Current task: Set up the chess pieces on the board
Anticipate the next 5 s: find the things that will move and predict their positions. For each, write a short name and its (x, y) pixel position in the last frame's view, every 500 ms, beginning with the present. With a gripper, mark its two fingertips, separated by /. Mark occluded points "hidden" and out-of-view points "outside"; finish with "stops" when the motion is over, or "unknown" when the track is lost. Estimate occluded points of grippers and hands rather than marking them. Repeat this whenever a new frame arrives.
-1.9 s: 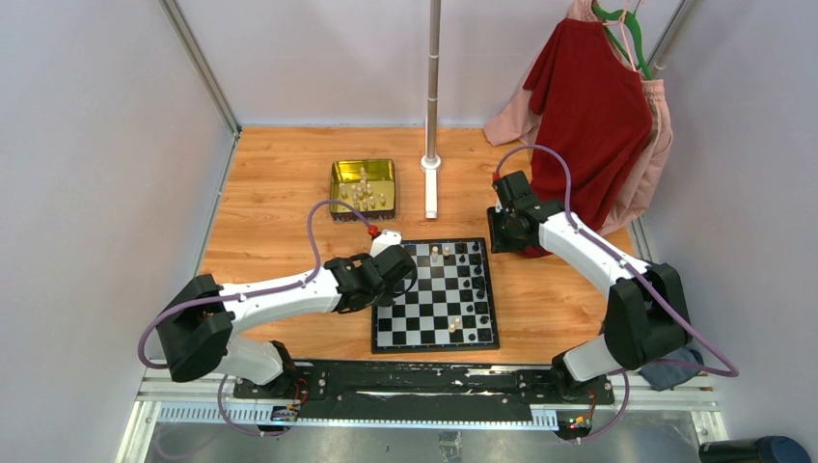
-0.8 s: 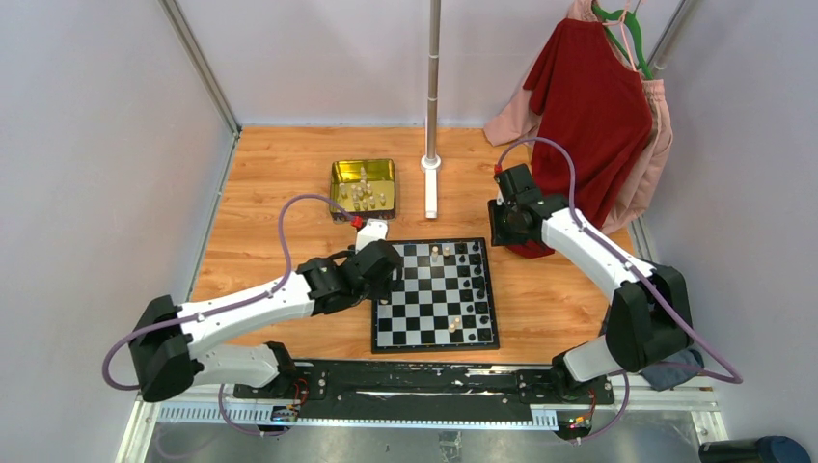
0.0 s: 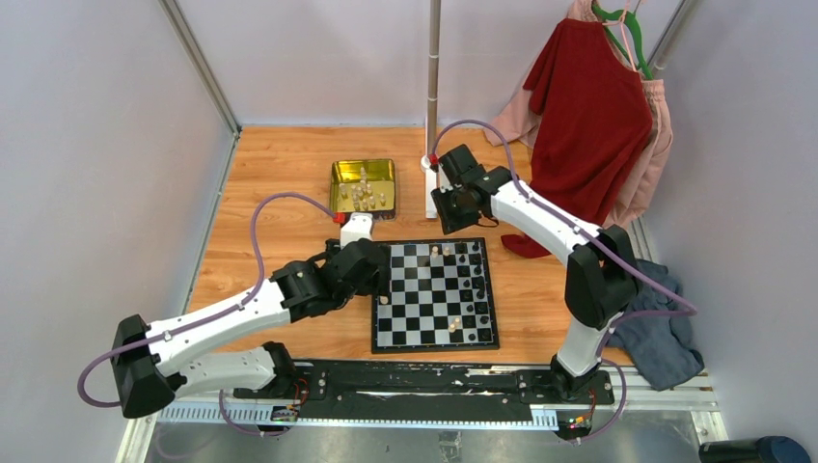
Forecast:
robot's left gripper: (354, 272)/(388, 275) (411, 243)/(438, 257) (429, 251)/(451, 267) (429, 245)/(447, 257) (427, 245)/(443, 254) (435, 247)/(439, 249) (424, 246)/(428, 248) (390, 241)/(394, 242) (383, 242)/(387, 242) (380, 245)/(384, 245) (371, 245)/(389, 247)
robot's right gripper: (444, 232)/(453, 229) (488, 219)/(498, 218) (503, 233)/(512, 233) stops

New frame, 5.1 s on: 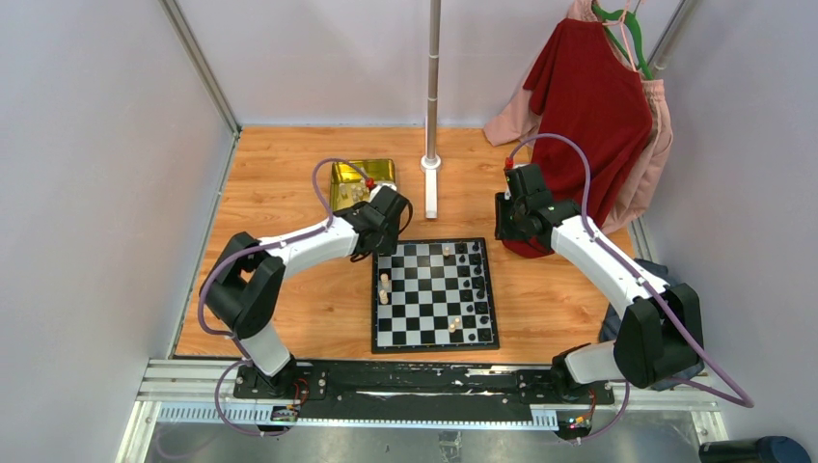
robot's left gripper: (370, 243)/(388, 245) (407, 219)/(428, 230) (435, 245)/(451, 259) (445, 247)/(458, 259) (445, 246)/(456, 256) (447, 248)/(451, 252) (437, 242)/(440, 245) (411, 235)/(414, 237) (398, 243)/(401, 244) stops
robot's right gripper: (497, 233)/(505, 233) (499, 232)/(508, 232) (517, 233)/(527, 234) stops

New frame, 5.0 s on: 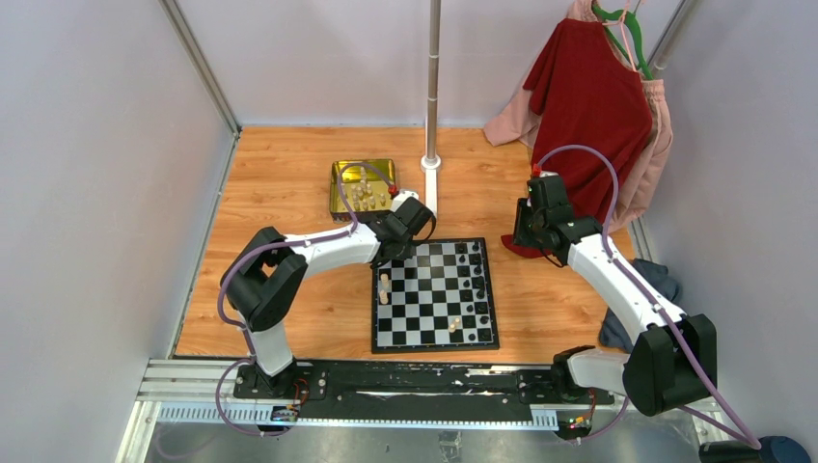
robot's left gripper: (395, 249)/(399, 249) (394, 249)/(402, 250) (388, 246)/(404, 249) (396, 225)/(413, 230) (429, 283)/(441, 298) (435, 310)/(446, 328) (447, 322)/(458, 339) (449, 322)/(459, 336) (451, 325)/(454, 329) (449, 323)/(451, 325) (434, 298)/(437, 300)

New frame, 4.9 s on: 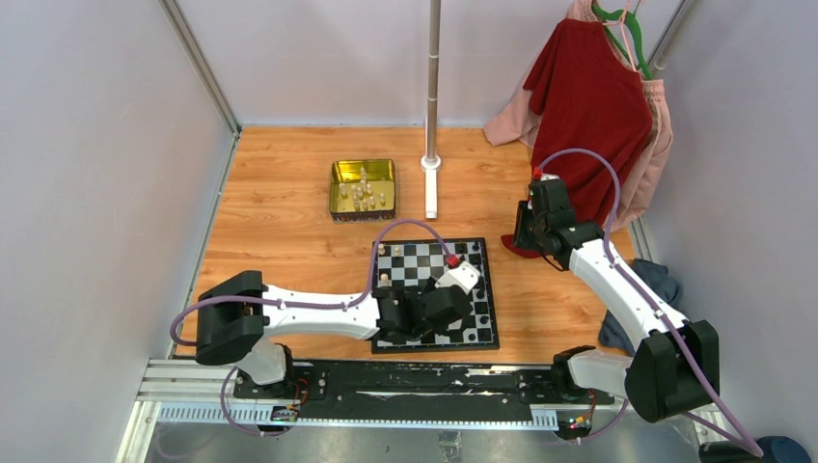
robot's left gripper: (440, 305)/(442, 307) (407, 268)/(411, 269) (401, 261)/(405, 261) (398, 260)/(401, 260) (397, 259)/(400, 259) (395, 260)/(398, 260) (393, 260)/(399, 261) (392, 260)/(399, 261) (387, 256)/(397, 257) (412, 267)/(432, 278) (438, 303)/(453, 326)

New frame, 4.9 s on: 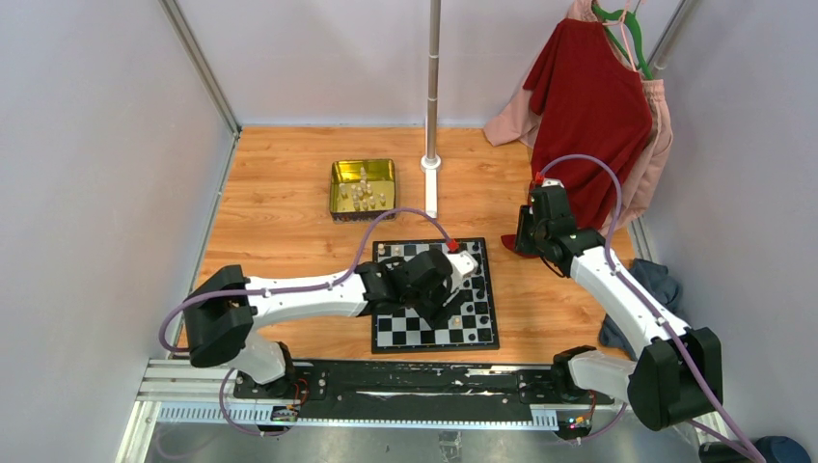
robot's left gripper: (434, 296)/(451, 318) (449, 319)/(459, 343) (450, 314)/(460, 336) (454, 310)/(459, 321) (455, 311)/(457, 314) (431, 282)/(434, 284) (402, 264)/(405, 264) stops

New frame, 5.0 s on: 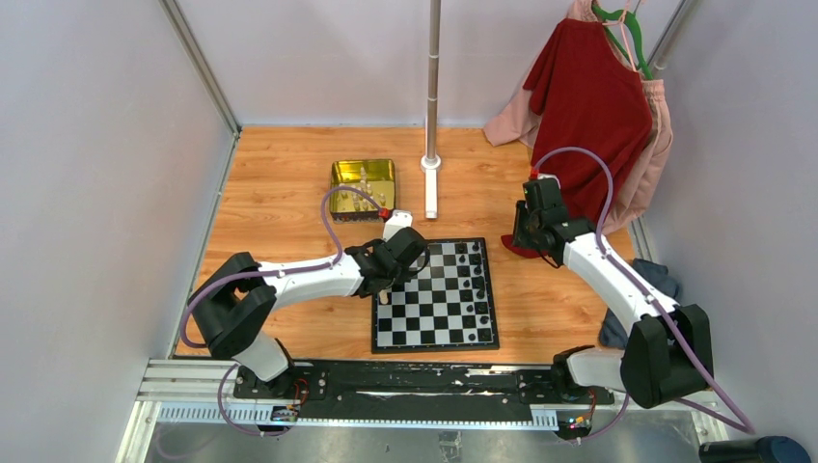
robot's left gripper: (397, 268)/(400, 268) (395, 268)/(401, 268) (397, 264)/(404, 265) (388, 242)/(410, 243) (360, 196)/(389, 193) (349, 185)/(374, 180) (348, 187)/(365, 182) (351, 193)/(364, 190) (352, 198)/(361, 195) stops
robot's right gripper: (516, 238)/(524, 239) (516, 238)/(525, 239) (517, 239)/(525, 240) (516, 239)/(525, 240) (518, 238)/(527, 239) (517, 247)/(525, 248) (514, 252)/(523, 253) stops

